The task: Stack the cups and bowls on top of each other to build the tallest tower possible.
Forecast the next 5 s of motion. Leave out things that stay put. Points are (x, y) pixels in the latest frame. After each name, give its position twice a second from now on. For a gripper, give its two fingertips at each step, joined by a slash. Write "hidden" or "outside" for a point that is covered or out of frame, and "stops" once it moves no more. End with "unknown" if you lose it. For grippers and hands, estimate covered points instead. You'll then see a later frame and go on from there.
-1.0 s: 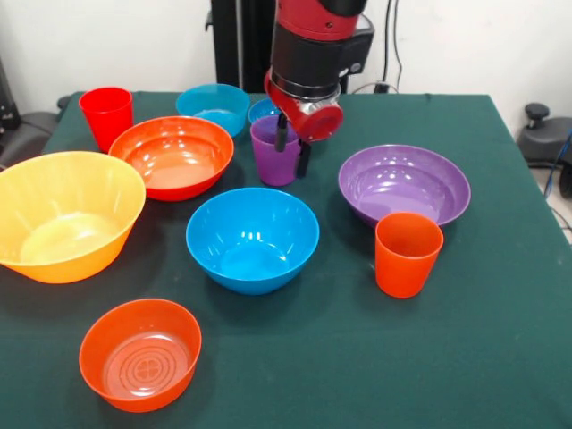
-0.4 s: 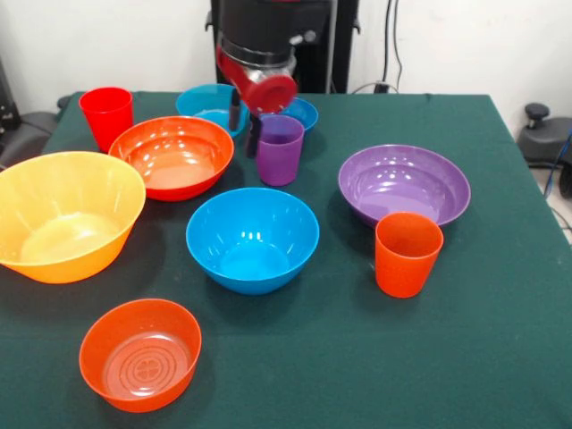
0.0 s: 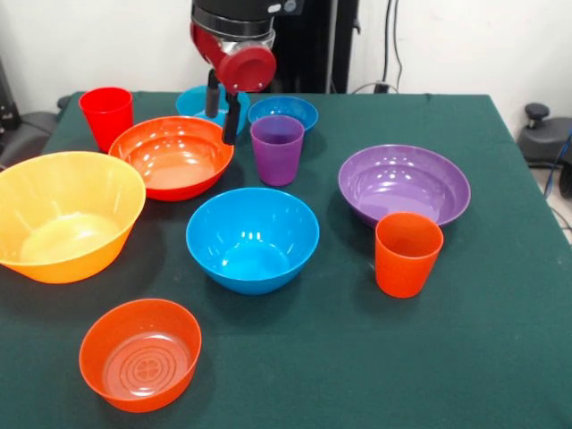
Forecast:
purple cup: (277, 150) (277, 150) (277, 150) (277, 150) (277, 150) (277, 150) (277, 150) (277, 150) (277, 150) (277, 150) (297, 147)
gripper: (224, 141)/(211, 121) (249, 147)/(233, 127) (292, 154)/(273, 134) (329, 161)/(307, 142) (335, 160)/(315, 140) (321, 155)/(303, 134) (313, 154)/(296, 133) (303, 158)/(288, 138) (284, 168)/(271, 149) (300, 175)/(289, 156) (304, 172)/(304, 171)

